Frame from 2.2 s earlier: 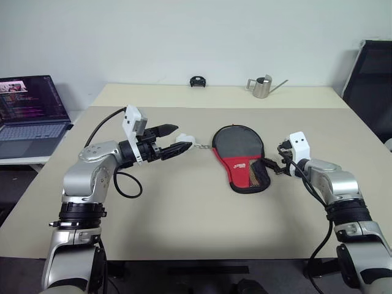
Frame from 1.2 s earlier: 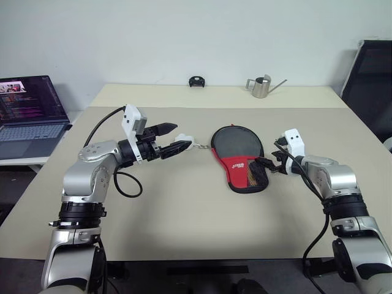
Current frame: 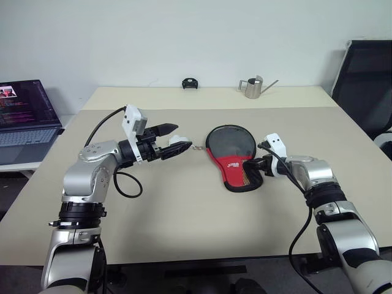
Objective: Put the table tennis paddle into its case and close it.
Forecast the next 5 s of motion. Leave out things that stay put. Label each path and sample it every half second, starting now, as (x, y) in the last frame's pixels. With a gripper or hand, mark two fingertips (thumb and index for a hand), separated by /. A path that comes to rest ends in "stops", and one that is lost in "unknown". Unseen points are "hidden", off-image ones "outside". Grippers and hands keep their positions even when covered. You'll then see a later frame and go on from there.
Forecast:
red and black paddle case: (233, 157) (233, 161) (235, 171) (236, 189) (236, 201) stops
white plush zipper charm: (179, 143) (180, 142) (185, 142) (195, 147) (198, 154) stops
left gripper: (179, 126)/(192, 143) (177, 138)/(189, 156) (172, 173)/(178, 197) (181, 182)/(183, 208) (186, 183)/(187, 211) (188, 184)/(189, 211) (188, 182)/(190, 208) (185, 166)/(193, 187) (177, 156)/(189, 173) (185, 145)/(201, 157) (195, 150)/(210, 159)
right gripper: (246, 166)/(243, 163) (245, 169)/(243, 166) (246, 179)/(244, 176) (246, 198)/(244, 196) (248, 209)/(246, 208) (249, 211)/(246, 210) (260, 207)/(252, 206) (255, 174)/(238, 186) (241, 175)/(226, 189) (236, 173)/(222, 188) (235, 173)/(219, 186)

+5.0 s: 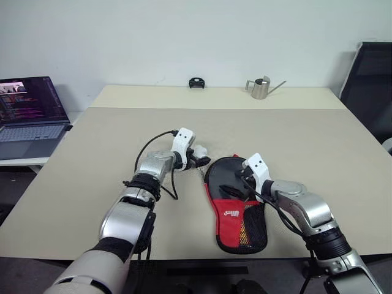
white plush zipper charm: (198, 154) (205, 154) (206, 153) (211, 149) (217, 146) (224, 143) (230, 142) (236, 149) (242, 156) stops
white VR controller: hidden hidden hidden hidden hidden hidden (21, 116) (23, 129) (26, 143) (9, 140) hidden
left gripper: (196, 150)/(211, 159) (201, 154)/(211, 160) (203, 154)/(211, 159) (210, 151)/(216, 154) (216, 148)/(221, 151) (222, 146)/(227, 148) (229, 143)/(232, 146) (235, 150)/(239, 152) (241, 156)/(245, 159) (235, 153)/(241, 160) (217, 144)/(224, 157)
right gripper: (235, 173)/(219, 186) (233, 174)/(217, 187) (233, 181)/(223, 186) (231, 186)/(226, 186) (229, 191)/(225, 191) (228, 195)/(223, 196) (227, 198)/(223, 199) (227, 198)/(223, 200) (227, 198)/(222, 200) (232, 195)/(226, 198) (245, 187)/(236, 194)
human hand: outside outside outside outside outside outside (22, 92)/(33, 126) (28, 105)/(44, 134) (34, 119)/(55, 142) (9, 116)/(36, 137) outside

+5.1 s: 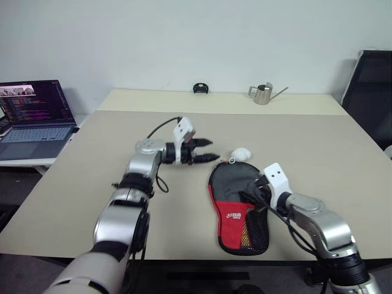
white plush zipper charm: (241, 154) (243, 154) (244, 154) (244, 154) (241, 153) (239, 152) (235, 151) (237, 148) (246, 153) (264, 170) (283, 187)
left gripper: (213, 142)/(221, 156) (224, 165)/(231, 182) (236, 181)/(243, 200) (238, 182)/(245, 200) (236, 184)/(243, 203) (236, 184)/(243, 203) (236, 184)/(243, 203) (237, 184)/(243, 203) (238, 185)/(244, 204) (239, 185)/(245, 204) (241, 186)/(247, 205)
right gripper: (247, 186)/(238, 193) (275, 170)/(260, 181) (291, 153)/(272, 163) (266, 138)/(249, 142) (249, 144)/(237, 145) (241, 148)/(229, 151) (235, 151)/(229, 154) (236, 149)/(232, 151) (245, 154)/(241, 156) (264, 171)/(260, 173) (283, 188)/(279, 191)

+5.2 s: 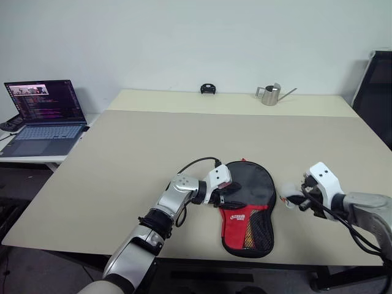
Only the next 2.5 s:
white plush zipper charm: (290, 194) (292, 230) (286, 254) (272, 265) (259, 275) (251, 287)
right gripper: (290, 195)/(286, 198) (294, 231)/(289, 237) (288, 254)/(284, 264) (273, 259)/(269, 273) (258, 254)/(255, 278) (249, 241)/(247, 269)

